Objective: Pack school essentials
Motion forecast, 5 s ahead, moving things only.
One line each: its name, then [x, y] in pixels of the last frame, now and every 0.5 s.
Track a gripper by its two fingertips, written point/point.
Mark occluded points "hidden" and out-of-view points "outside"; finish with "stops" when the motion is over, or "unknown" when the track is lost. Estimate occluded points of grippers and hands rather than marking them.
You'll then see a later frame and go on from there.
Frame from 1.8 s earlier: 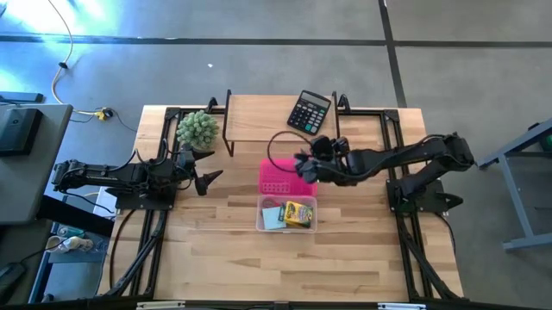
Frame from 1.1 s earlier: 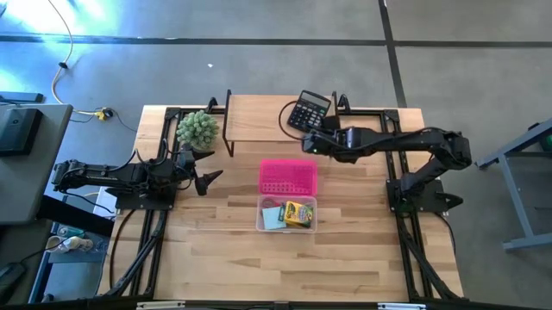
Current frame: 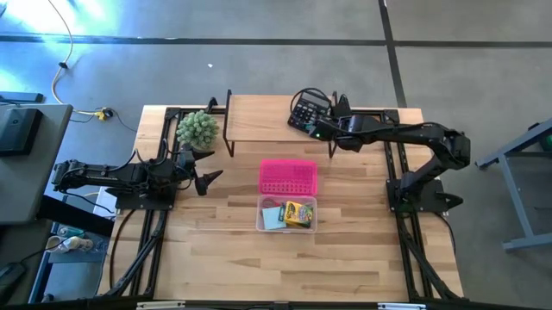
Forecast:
robot's right gripper: [335, 123]/[335, 123] [338, 121]/[338, 121] [339, 117]/[339, 117] [278, 137]/[278, 137] [259, 153]/[259, 153] [261, 145]/[261, 145] [262, 141]/[262, 141] [262, 147]/[262, 147] [299, 153]/[299, 153] [332, 166]/[332, 166] [343, 164]/[343, 164]

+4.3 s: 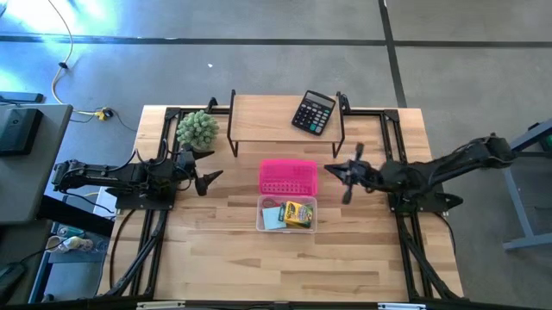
robot's left gripper: [214, 153]/[223, 171] [212, 149]/[222, 167] [208, 147]/[216, 164] [216, 158]/[218, 178] [217, 162]/[218, 183] stops
robot's right gripper: [322, 166]/[322, 166] [339, 165]/[339, 165] [345, 165]/[345, 165] [343, 172]/[343, 172] stops

